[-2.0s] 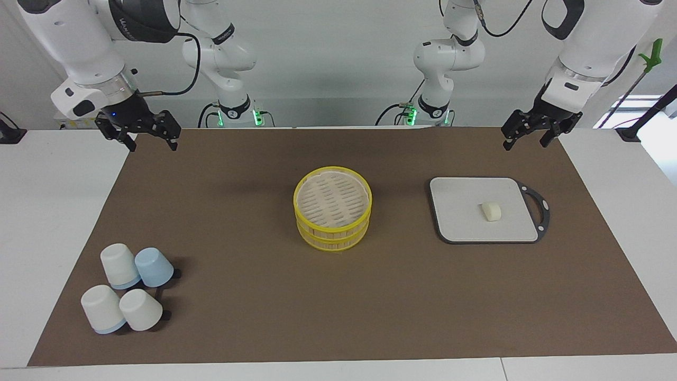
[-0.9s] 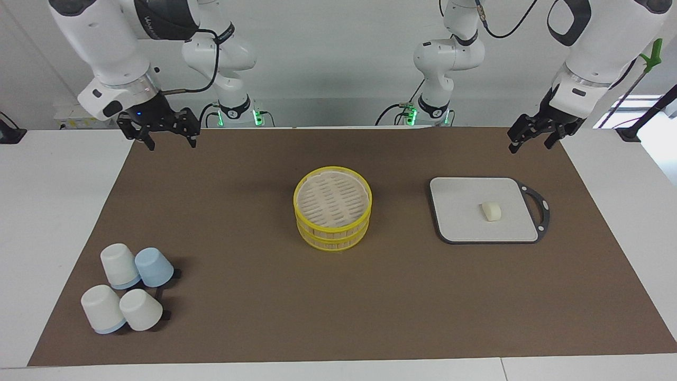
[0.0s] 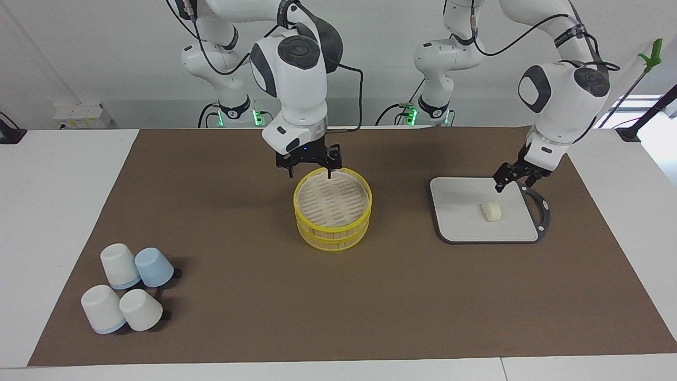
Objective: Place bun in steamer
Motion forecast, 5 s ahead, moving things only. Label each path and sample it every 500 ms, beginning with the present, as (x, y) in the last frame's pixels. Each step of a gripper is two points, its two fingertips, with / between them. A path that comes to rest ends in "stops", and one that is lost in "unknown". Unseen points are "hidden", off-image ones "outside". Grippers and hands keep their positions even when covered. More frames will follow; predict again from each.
yellow-rimmed steamer lid: (332, 202) (332, 202) (332, 202) (332, 202) (332, 202) (332, 202) (333, 201) (332, 198) (325, 190) (278, 186) (230, 200)
small white bun: (492, 212) (492, 212) (492, 212) (492, 212) (492, 212) (492, 213) (492, 213) (494, 214) (496, 214) (474, 210) (407, 202)
robot's left gripper: (500, 190)/(528, 185) (487, 199)/(513, 194) (484, 210)/(509, 205) (480, 213)/(504, 208) (480, 213)/(502, 209) (483, 214)/(496, 211) (484, 214)/(496, 212) (488, 215)/(496, 213) (493, 214)/(501, 212) (469, 213)/(477, 210) (402, 204)/(410, 201)
robot's right gripper: (291, 175)/(325, 176) (337, 182)/(370, 185) (355, 191)/(386, 193) (359, 200)/(391, 201) (354, 202)/(384, 203) (354, 200)/(380, 202) (370, 199)/(372, 199) (369, 196)/(372, 196) (361, 173)/(364, 172) (321, 178)/(324, 178) (278, 194)/(281, 194)

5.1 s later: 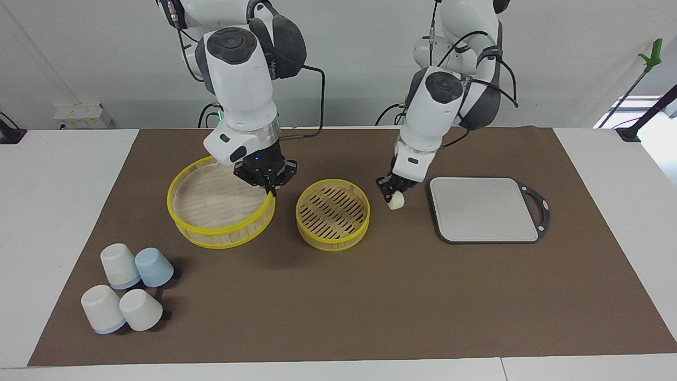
yellow-rimmed steamer lid: (221, 202) (211, 198) (216, 197) (217, 198) (218, 199) (247, 195) (286, 190) (317, 192) (331, 199) stops
small white bun: (396, 200) (339, 205) (337, 216) (340, 215) (341, 215) (341, 215) (341, 215) (341, 215) hidden hidden hidden
robot's left gripper: (387, 202)/(396, 199) (331, 211)/(340, 208) (330, 219)/(340, 215) (332, 217)/(344, 213) (330, 219)/(356, 208) (394, 212)/(418, 197) (476, 196)/(501, 182) (525, 174)/(552, 164) (528, 166)/(556, 158) (516, 162)/(546, 156) (510, 145)/(541, 140)
robot's right gripper: (272, 194)/(275, 194) (260, 190)/(263, 189) (263, 187)/(267, 187) (264, 189)/(268, 188) (265, 189)/(268, 189) (271, 193)/(274, 193) (326, 181)/(329, 181) (359, 194)/(362, 194) (368, 200)/(371, 201) (370, 206)/(372, 207) (368, 207)/(371, 207)

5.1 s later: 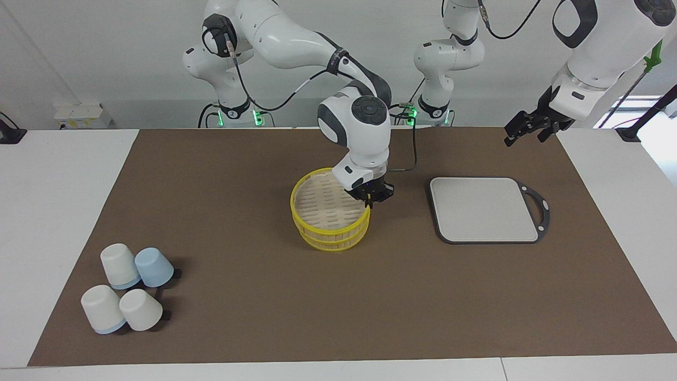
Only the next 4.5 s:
robot's right gripper: (368, 207)/(370, 207) (370, 204)/(373, 204) (369, 205)/(372, 205) (359, 202)/(381, 204) (313, 179)/(349, 177) (206, 182)/(247, 177) (169, 159)/(207, 157) (149, 152)/(186, 153) (139, 144)/(176, 146) (126, 147)/(164, 150)

